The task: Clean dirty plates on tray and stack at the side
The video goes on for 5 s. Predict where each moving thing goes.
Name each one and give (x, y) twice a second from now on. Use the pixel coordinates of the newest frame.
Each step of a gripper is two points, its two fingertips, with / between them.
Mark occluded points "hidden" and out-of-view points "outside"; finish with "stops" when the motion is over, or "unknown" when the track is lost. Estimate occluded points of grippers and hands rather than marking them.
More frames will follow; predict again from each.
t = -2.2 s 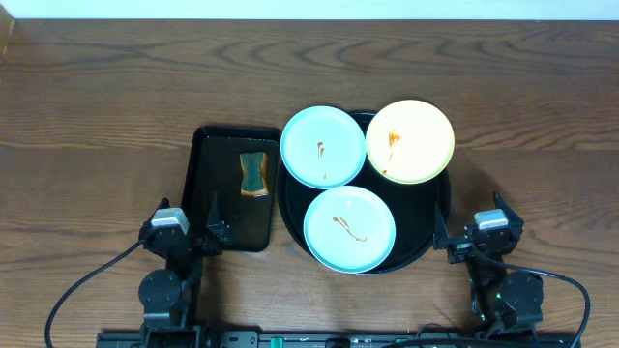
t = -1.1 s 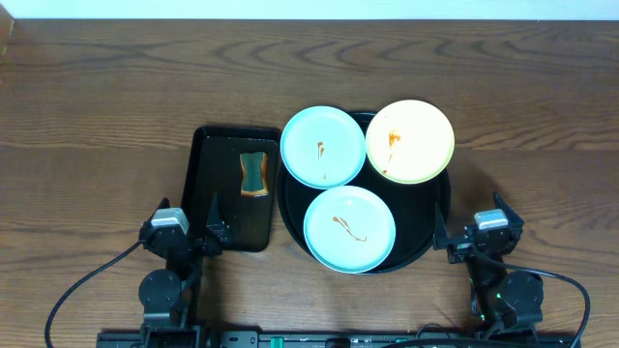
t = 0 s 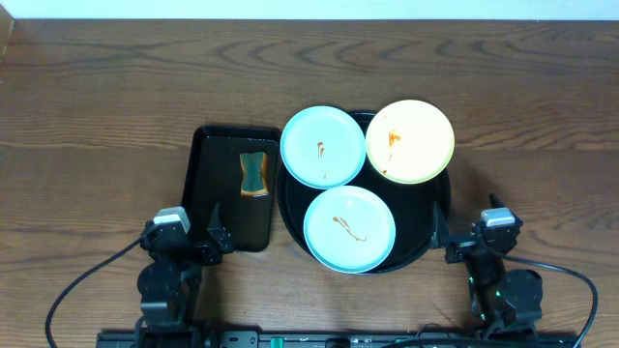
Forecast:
green and orange sponge: (253, 174) (253, 174) (253, 174) (253, 174) (253, 174) (253, 174) (252, 172) (250, 174) (248, 189) (246, 193) (242, 199)
robot's left gripper: (171, 213)/(216, 205) (166, 209)/(213, 197) (173, 206)/(221, 194) (184, 168)/(229, 158) (218, 155)/(254, 148) (238, 172)/(267, 169) (250, 173)/(252, 173) (242, 161)/(244, 161) (243, 191)/(245, 191) (241, 186)/(243, 186) (235, 197)/(237, 197)
robot's right gripper: (436, 203)/(488, 195) (425, 196)/(474, 188) (401, 188)/(443, 182) (395, 189)/(435, 182) (393, 191)/(430, 185) (394, 191)/(429, 186) (395, 191)/(428, 186) (395, 191)/(428, 186) (396, 194)/(428, 190) (393, 212)/(414, 211) (383, 224)/(394, 224)

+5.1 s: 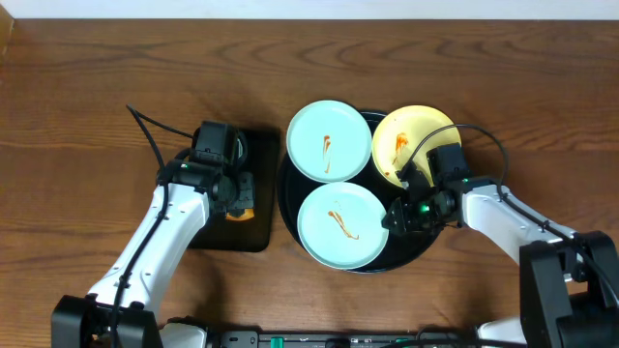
green and orange sponge: (241, 200) (243, 199) (245, 198) (267, 185) (280, 177) hidden hidden hidden hidden hidden hidden
light blue plate: (342, 225) (346, 227) (349, 228) (349, 228) (348, 227) (347, 225) (346, 223) (346, 223) (346, 224) (347, 226) (358, 233)
robot's left gripper: (236, 198)/(238, 197) (239, 197)/(241, 197) (242, 197)/(244, 197) (246, 194)/(248, 194) (307, 178)/(308, 178) (364, 222)/(366, 222) (323, 206)/(325, 206) (344, 225)/(346, 226) (318, 199)/(320, 199) (278, 186)/(280, 186) (242, 173)/(244, 173)
robot's right gripper: (384, 224)/(391, 225) (387, 223)/(387, 223) (387, 223)/(387, 223) (386, 223)/(386, 223) (386, 223)/(386, 223) (386, 223)/(386, 223) (385, 223)/(385, 223) (386, 223)/(386, 223) (386, 223)/(386, 223) (386, 224)/(386, 224) (397, 227)/(397, 227)

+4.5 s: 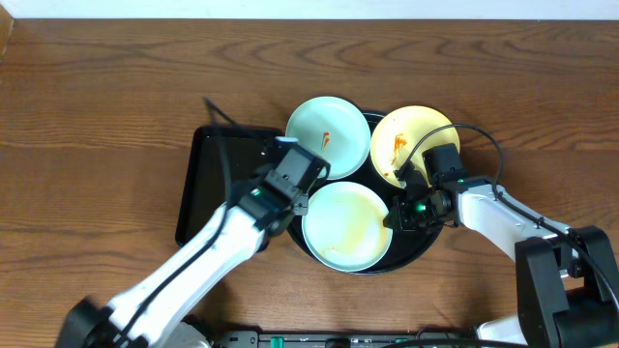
light blue plate: (347, 226) (358, 233) (377, 214) (382, 200) (371, 193) (408, 162) (487, 157) (530, 158) (520, 167) (515, 169) (515, 169)
robot's left gripper: (278, 186)/(280, 186) (242, 173)/(244, 173) (232, 178)/(233, 177) stops
robot's right gripper: (386, 224)/(386, 224) (397, 227)/(397, 227) (434, 203)/(434, 203) (420, 182)/(420, 182) (406, 168)/(406, 168) (459, 158)/(459, 158) (542, 171)/(542, 171) (576, 185)/(576, 185) (540, 166)/(549, 174) (433, 159)/(451, 163) (451, 148)/(470, 153)

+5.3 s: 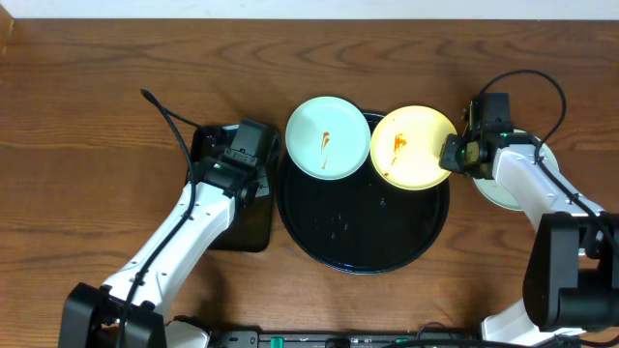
green and orange sponge: hidden hidden (271, 181) (337, 204) (358, 226) hidden hidden hidden hidden (309, 180) (350, 190)
light blue plate: (328, 137) (322, 142) (322, 142) (322, 142) (322, 142) (324, 141) (335, 131) (335, 131) (340, 128) stops
yellow plate: (415, 148) (408, 167) (394, 198) (371, 217) (372, 218) (371, 217) (364, 212) (368, 218) (362, 216) (364, 221) (365, 221)
robot's left gripper: (234, 179)/(236, 179) (234, 179)/(236, 179) (262, 172)/(263, 172) (336, 203)/(338, 203) (361, 225)/(363, 226) (353, 213)/(355, 214) (338, 196)/(340, 196) (363, 218)/(364, 219) (324, 194)/(326, 195) (304, 181)/(306, 181) (346, 188)/(348, 188)
robot's right gripper: (452, 158)/(456, 159) (453, 172)/(453, 172) (433, 204)/(433, 204) (413, 218)/(413, 218) (414, 220)/(414, 220) (414, 220)/(414, 220) stops

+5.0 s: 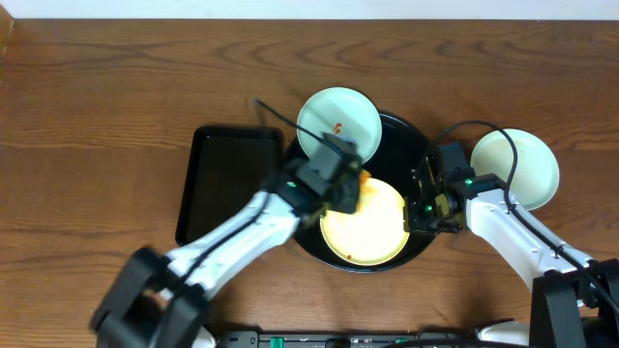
green and orange sponge: (353, 190) hidden hidden hidden (256, 182) (256, 182) (256, 182) (256, 182) (270, 185) (293, 192) (317, 198)
yellow plate: (365, 221) (365, 221) (365, 222) (364, 222) (354, 215) (380, 187) (397, 176) (387, 167) (378, 173) (372, 194) (367, 214)
robot's left gripper: (350, 190)/(352, 191) (333, 195)/(335, 196) (303, 184)/(305, 184) (244, 173)/(246, 173) (242, 178)/(244, 178) (242, 178)/(243, 178) (242, 178)/(243, 178) (242, 178)/(243, 178) (242, 178)/(243, 178) (277, 181)/(278, 181) (317, 197)/(318, 197)
robot's right gripper: (410, 223)/(410, 223) (410, 223)/(410, 223) (410, 224)/(410, 224) (403, 224)/(411, 224) (391, 213)/(391, 213) (419, 177)/(419, 177) (445, 164)/(445, 164) (423, 150)/(423, 150) (425, 153)/(425, 153) (419, 208)/(419, 208) (393, 213)/(412, 215)

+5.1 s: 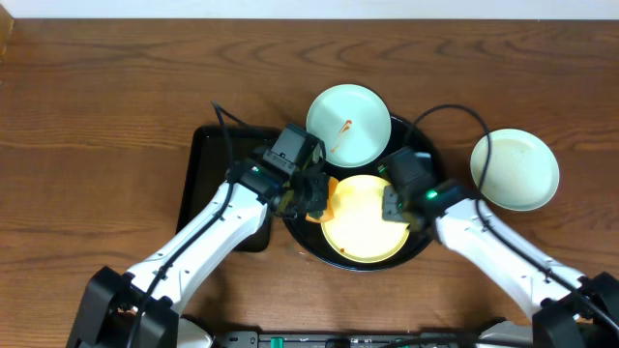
green and orange sponge: (321, 199) (341, 215) (353, 224) hidden hidden hidden (242, 170) (261, 171) (305, 185) (327, 206) (339, 222)
light blue plate: (348, 125) (348, 125) (348, 125) (354, 123) stops
yellow plate: (366, 218) (366, 218) (366, 218) (363, 214) (361, 210) (379, 193) (392, 183) (386, 196) (369, 213) (364, 216) (363, 216)
robot's left gripper: (318, 198)/(319, 198) (336, 211)/(338, 210) (346, 223)/(348, 223) (318, 213)/(320, 213) (311, 186)/(313, 186) (260, 176)/(262, 176) (227, 166)/(228, 166) (254, 167)/(256, 167) (303, 182)/(305, 182) (333, 209)/(335, 209) (327, 220)/(329, 220)
robot's right gripper: (395, 202)/(411, 203) (407, 195)/(419, 195) (402, 205)/(402, 205) (400, 206)/(400, 206) (400, 206)/(400, 206) (424, 180)/(424, 180) (435, 164)/(435, 164) (429, 172)/(429, 172) (412, 214)/(412, 214) (406, 218)/(408, 218) (400, 210)/(413, 212)

